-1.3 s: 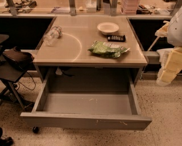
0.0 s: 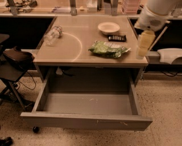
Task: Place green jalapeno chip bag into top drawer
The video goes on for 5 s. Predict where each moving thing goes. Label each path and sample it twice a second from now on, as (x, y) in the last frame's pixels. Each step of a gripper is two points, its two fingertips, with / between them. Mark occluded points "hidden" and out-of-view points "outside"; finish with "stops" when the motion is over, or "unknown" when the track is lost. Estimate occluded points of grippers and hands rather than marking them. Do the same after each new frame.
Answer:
green jalapeno chip bag: (108, 49) (108, 49) (108, 49) (108, 49) (108, 49) (108, 49) (108, 49) (108, 48) (112, 46) (115, 43) (119, 48)
robot gripper with yellow fingers: (140, 58)/(139, 40) (132, 55)/(132, 38) (125, 52)/(125, 35) (117, 52)/(118, 35) (109, 60)/(110, 41) (108, 60)/(110, 41) (107, 56)/(109, 44) (107, 53)/(108, 46) (111, 49)/(112, 45) (113, 46)/(114, 41) (115, 50)/(117, 45)

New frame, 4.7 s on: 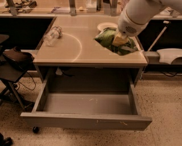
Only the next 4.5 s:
green jalapeno chip bag: (116, 42) (119, 47) (122, 58) (123, 75) (118, 93) (119, 95) (118, 93) (117, 90) stops
robot gripper with yellow fingers: (113, 44)/(115, 40) (115, 50)/(117, 45) (118, 61)/(120, 56) (120, 77)/(121, 72) (116, 94)/(118, 88) (117, 96)/(119, 90) (116, 94)/(118, 88) (115, 91)/(117, 86) stops

